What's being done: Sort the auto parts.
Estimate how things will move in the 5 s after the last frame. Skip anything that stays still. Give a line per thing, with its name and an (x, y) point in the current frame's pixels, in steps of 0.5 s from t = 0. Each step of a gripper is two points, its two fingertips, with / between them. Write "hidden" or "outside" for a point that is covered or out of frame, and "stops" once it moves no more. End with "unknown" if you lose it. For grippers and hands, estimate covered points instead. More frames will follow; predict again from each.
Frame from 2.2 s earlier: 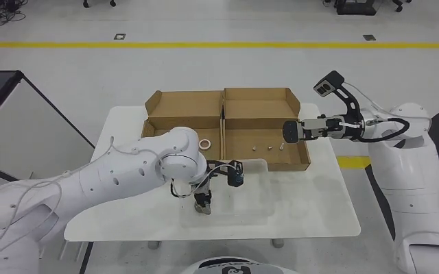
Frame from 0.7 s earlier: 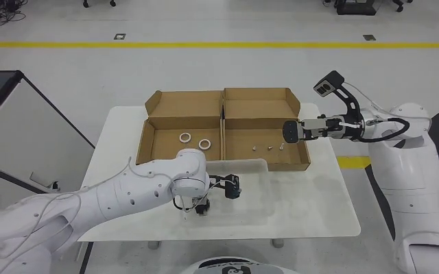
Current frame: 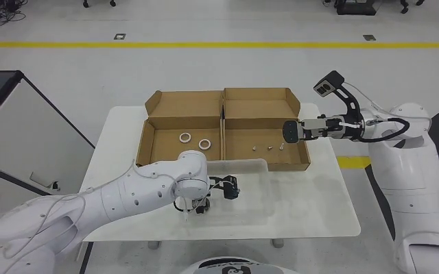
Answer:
metal flange with bolt holes: (202, 206) (203, 206) (209, 205) (211, 205) (211, 205) (211, 205) (211, 204) (212, 202) (215, 198) (220, 191) (224, 178)
robot's left gripper: (202, 194)/(202, 214) (202, 196)/(202, 212) (209, 202)/(209, 205) (211, 193)/(210, 212) (211, 194)/(210, 212) (211, 194)/(210, 212) (210, 200)/(210, 207) (212, 199)/(212, 202) (215, 193)/(214, 197) (219, 189)/(219, 193) (225, 169)/(225, 173)

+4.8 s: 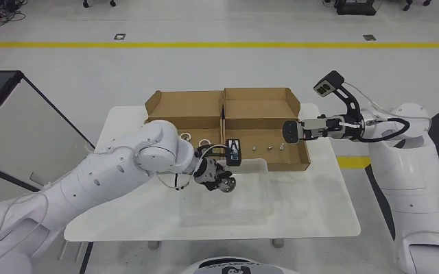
metal flange with bolt holes: (226, 183) (220, 171) (210, 157) (189, 140) (143, 115) (66, 89) (46, 86) (66, 98) (93, 113) (96, 111) (100, 109)
robot's left gripper: (227, 180)/(227, 184) (220, 167)/(220, 171) (218, 160)/(218, 163) (190, 135)/(188, 139) (136, 103)/(128, 107) (87, 83)/(74, 86) (37, 75)/(21, 78) (132, 102)/(124, 106) (100, 106)/(88, 110) (113, 110)/(102, 114) (135, 113)/(125, 116)

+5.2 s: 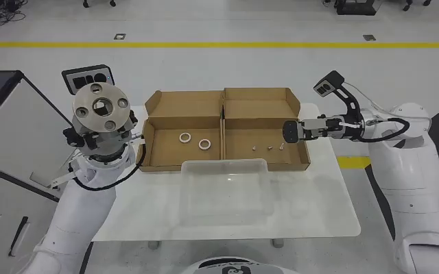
metal flange with bolt holes: (102, 108) (110, 106) (146, 98) (158, 102) (170, 107) (175, 116) (174, 128) (172, 136) (170, 142) (169, 146) (169, 147)
robot's left gripper: (108, 102)/(97, 105) (103, 103)/(91, 106) (148, 94)/(141, 95) (165, 77)/(163, 78) (173, 99)/(174, 99) (176, 114)/(179, 115) (177, 126)/(179, 128) (169, 133)/(171, 135) (168, 139)/(170, 141) (167, 142)/(169, 144) (161, 135)/(176, 150)

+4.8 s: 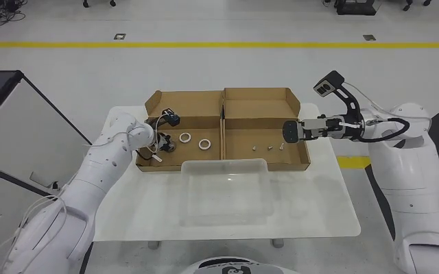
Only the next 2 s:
robot's left gripper: (166, 141)/(172, 147) (158, 125)/(181, 144) (176, 107)/(198, 128) (177, 105)/(197, 133) (175, 106)/(193, 140)

